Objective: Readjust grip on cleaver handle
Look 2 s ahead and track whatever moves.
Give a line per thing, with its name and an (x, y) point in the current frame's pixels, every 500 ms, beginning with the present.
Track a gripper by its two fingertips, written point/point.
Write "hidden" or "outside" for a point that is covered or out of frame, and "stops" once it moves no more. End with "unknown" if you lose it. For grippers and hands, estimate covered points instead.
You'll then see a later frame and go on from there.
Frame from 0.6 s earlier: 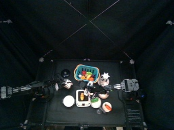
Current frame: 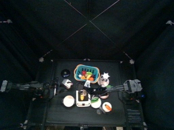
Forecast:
toy cleaver: (85, 93) (80, 96) (77, 94) stops
robot's left gripper: (67, 87)/(66, 92) (69, 84)/(69, 89) (71, 85)/(71, 90) (71, 86)/(71, 88) (71, 86)/(71, 88)
robot's right gripper: (79, 87)/(80, 84) (75, 88)/(75, 86) (73, 89)/(74, 86) (73, 89)/(73, 86) (74, 94)/(75, 89)

